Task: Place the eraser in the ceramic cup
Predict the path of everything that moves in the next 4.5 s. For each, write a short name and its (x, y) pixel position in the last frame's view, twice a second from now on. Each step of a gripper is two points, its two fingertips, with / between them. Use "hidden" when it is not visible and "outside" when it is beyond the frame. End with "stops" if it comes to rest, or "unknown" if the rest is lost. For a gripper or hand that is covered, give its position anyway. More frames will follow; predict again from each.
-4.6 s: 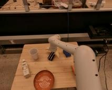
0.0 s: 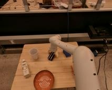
black and white striped eraser: (52, 56) (51, 56) (51, 56) (51, 51) (47, 47) (40, 45) (37, 45) (35, 45) (34, 46) (33, 47)
robot's right gripper: (54, 56)/(49, 52) (52, 54)/(51, 53) (52, 53)/(52, 53) (53, 49)/(52, 48) (50, 42)/(49, 42) (41, 41)/(40, 40) (35, 40)/(35, 39) (34, 41)/(34, 41) (36, 42)/(31, 40) (39, 44)/(28, 40)

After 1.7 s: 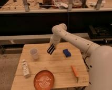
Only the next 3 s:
black and white striped eraser: (51, 49) (44, 46) (39, 45) (36, 45) (34, 46) (33, 47) (33, 47)
robot's right gripper: (52, 46)/(51, 46) (46, 41)/(46, 41) (39, 40)/(38, 39) (35, 40)/(34, 40) (35, 41)/(34, 41) (37, 43)/(30, 40) (39, 45)/(27, 41)

